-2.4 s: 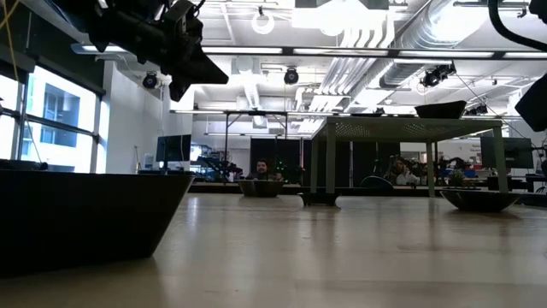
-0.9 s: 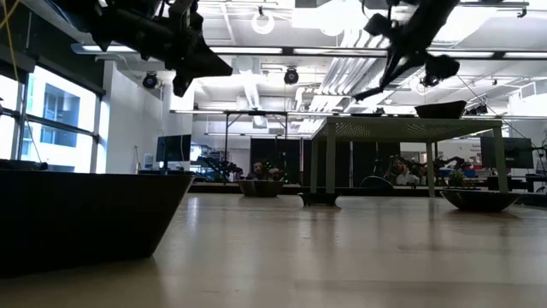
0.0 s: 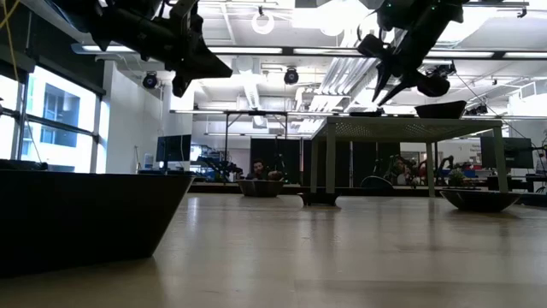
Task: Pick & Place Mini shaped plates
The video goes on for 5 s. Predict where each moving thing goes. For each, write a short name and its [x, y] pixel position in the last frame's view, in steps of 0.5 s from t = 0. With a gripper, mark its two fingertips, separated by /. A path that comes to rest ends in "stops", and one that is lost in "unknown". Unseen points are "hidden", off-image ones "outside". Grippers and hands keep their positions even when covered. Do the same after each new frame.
robot's left gripper: [231, 74]/[231, 74] [220, 81]/[220, 81] [171, 108]/[171, 108] [126, 146]/[126, 143] [126, 173]/[122, 170] [108, 178]/[107, 178] [153, 144]/[153, 143] [130, 156]/[129, 155] [120, 180]/[115, 179] [114, 174]/[114, 174] [177, 127]/[177, 127]
robot's right gripper: [373, 102]/[378, 105] [360, 60]/[361, 60] [349, 26]/[349, 26] [349, 24]/[349, 24] [348, 23]/[348, 24] [348, 23]/[348, 24] [350, 19]/[350, 20] [352, 15]/[352, 15] [352, 15]/[352, 15] [352, 14]/[352, 15] outside

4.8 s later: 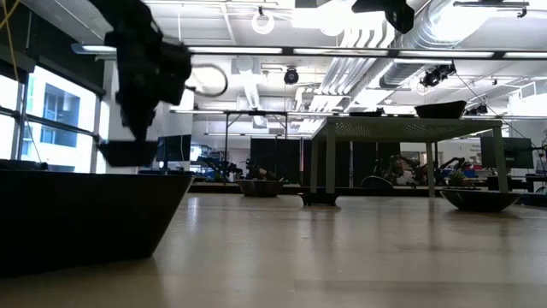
black faceted bowl: [128, 153] [227, 133] [284, 181] [283, 196] [283, 196] [283, 196] [283, 196] [282, 156] [281, 115] [328, 81] [407, 50]
robot's left gripper: [142, 142]/[142, 142] [217, 128]/[217, 128] [261, 172]/[261, 172] [252, 167]/[261, 159] [233, 78]/[234, 77] [189, 96]/[189, 96] [183, 80]/[183, 80] [176, 90]/[176, 90] stops
robot's right gripper: [354, 10]/[354, 11] outside outside outside [349, 25]/[349, 25] [324, 80]/[325, 80] [318, 152]/[325, 158] [313, 190]/[318, 192] [307, 151]/[307, 151] [354, 57]/[354, 57] [426, 52]/[426, 52]

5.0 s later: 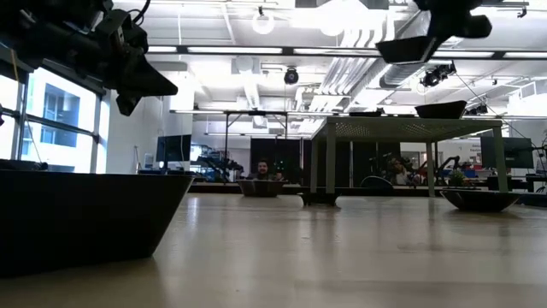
black faceted bowl: [407, 50] [437, 80] [435, 92] [438, 103] [439, 105] [431, 99] [421, 94] [427, 104] [428, 106] stops
robot's right gripper: [426, 52]/[426, 52] [447, 72]/[447, 72] [443, 87]/[443, 87] [447, 97]/[447, 97] [445, 96]/[446, 97] [442, 95]/[442, 95] [441, 75]/[441, 75] [445, 96]/[445, 96] [441, 91]/[448, 94] [427, 91]/[427, 92] [430, 106]/[431, 106]

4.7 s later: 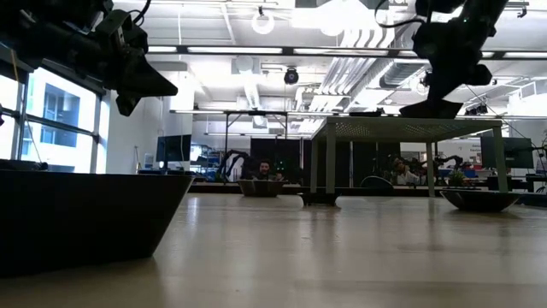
shallow black oval dish: hidden hidden hidden hidden hidden hidden hidden [128, 86] [228, 99] [250, 96] [253, 94]
robot's left gripper: [177, 92]/[177, 92] [176, 94]/[176, 94] [130, 104]/[130, 103] [4, 134]/[4, 133] outside outside outside [107, 98]/[107, 98] [207, 104]/[207, 104] [224, 106]/[224, 106] [227, 102]/[227, 102]
robot's right gripper: [430, 103]/[430, 103] [427, 94]/[427, 94] [404, 61]/[404, 61] [402, 55]/[402, 56] [401, 53]/[401, 53] [394, 46]/[394, 47] [392, 45]/[392, 45] [384, 43]/[384, 43] [336, 53]/[338, 56] [285, 59]/[290, 67] [272, 79]/[274, 81]

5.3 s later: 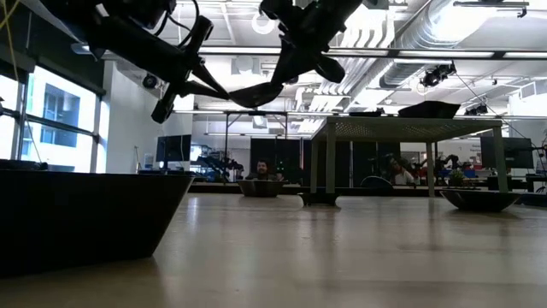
shallow black oval dish: [256, 95] [282, 73] [359, 85] [380, 109] hidden hidden hidden hidden hidden hidden hidden
robot's left gripper: [230, 96]/[230, 96] [227, 89]/[232, 77] [225, 71]/[228, 62] [226, 66]/[227, 65] [225, 69]/[226, 69] [221, 79]/[222, 78] [206, 104]/[206, 104] [207, 102]/[207, 102] [206, 104]/[206, 104] [204, 107]/[204, 107] [202, 109]/[202, 109]
robot's right gripper: [275, 82]/[275, 82] [301, 67]/[301, 67] [368, 77]/[368, 77] [383, 100]/[383, 100] [387, 107]/[388, 107] [381, 87]/[382, 88] [347, 38]/[347, 38] [344, 73]/[344, 73] [336, 156]/[350, 166] [337, 195]/[345, 200] [333, 163]/[333, 164]

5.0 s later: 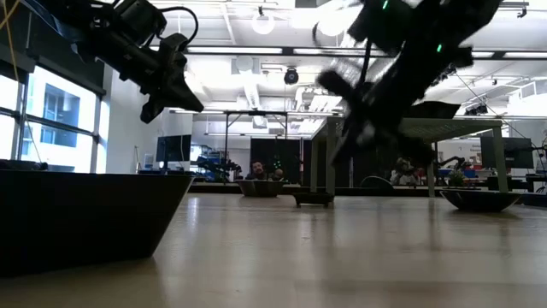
small black rectangular dish: [313, 199] [311, 199] [311, 199] [308, 182] [310, 149] [343, 105] [358, 93] [361, 102] [364, 111] stops
robot's right gripper: [333, 163]/[333, 164] [344, 123]/[347, 125] [322, 181]/[336, 189] [327, 194]/[328, 194] [322, 129]/[322, 129] [350, 71]/[350, 72] [379, 99]/[379, 99] [375, 98]/[382, 103] [361, 63]/[362, 63] [346, 44]/[346, 45] [346, 44]/[346, 44]

